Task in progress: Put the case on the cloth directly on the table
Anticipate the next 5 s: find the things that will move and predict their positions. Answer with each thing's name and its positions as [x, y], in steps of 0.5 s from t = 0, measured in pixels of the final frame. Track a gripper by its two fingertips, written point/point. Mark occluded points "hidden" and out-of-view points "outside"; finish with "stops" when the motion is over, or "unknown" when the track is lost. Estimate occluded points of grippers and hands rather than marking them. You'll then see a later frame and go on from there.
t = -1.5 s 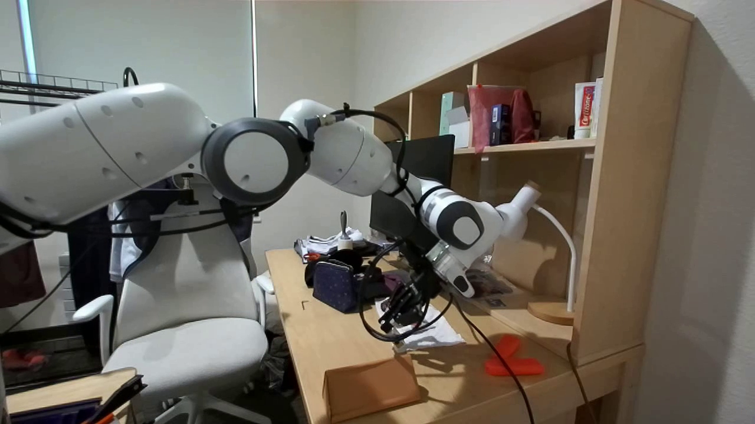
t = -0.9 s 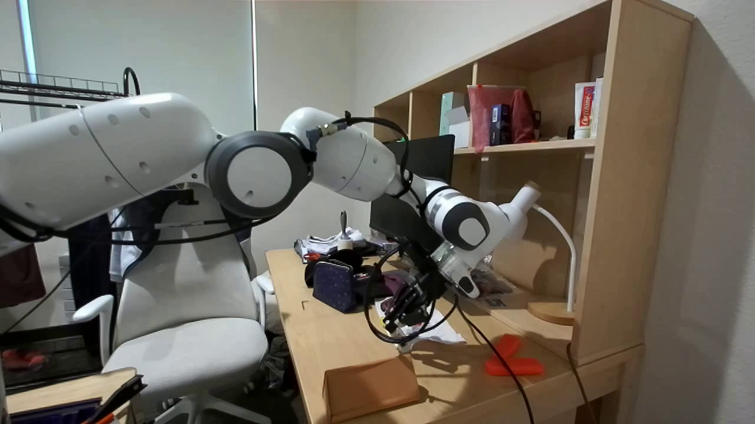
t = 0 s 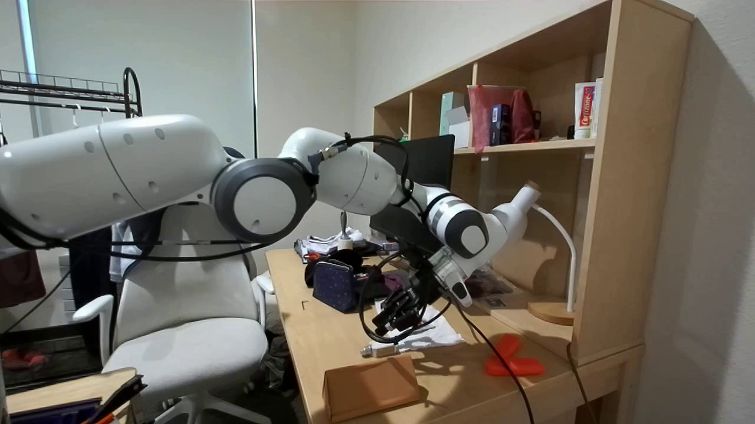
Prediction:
gripper: [378, 334]/[375, 326] [385, 336]/[379, 318] [404, 334]/[393, 313] [432, 336]/[415, 318] [439, 319]/[422, 302] [433, 306]/[416, 289] [414, 299]/[398, 282] [361, 309]/[349, 289] [362, 310]/[350, 292] [372, 329]/[360, 308] [382, 346]/[368, 326]

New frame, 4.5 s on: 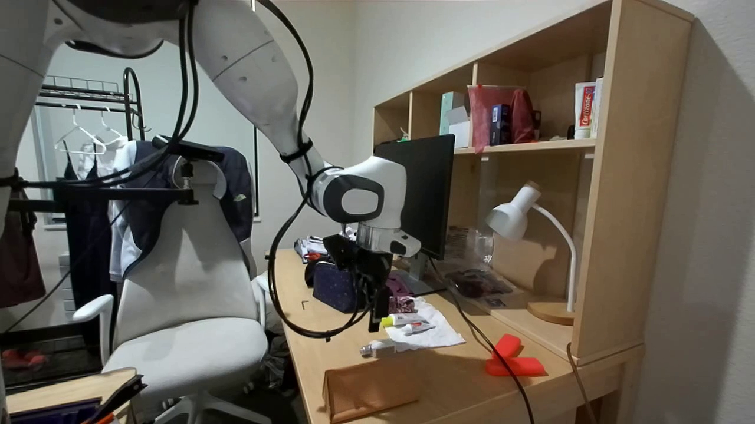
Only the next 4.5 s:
small white case with silver end: [379, 349] [379, 349] [379, 349] [379, 349] [383, 345] [403, 331] [413, 327] [414, 336] stops
gripper: [373, 330]/[361, 310] [382, 346]/[369, 326] [388, 350]/[375, 329] [382, 354]/[374, 338] [380, 351]/[376, 343] [404, 336]/[399, 328] [414, 332]/[410, 324] [416, 341]/[412, 334] [423, 333]/[414, 318] [409, 279]/[398, 266]

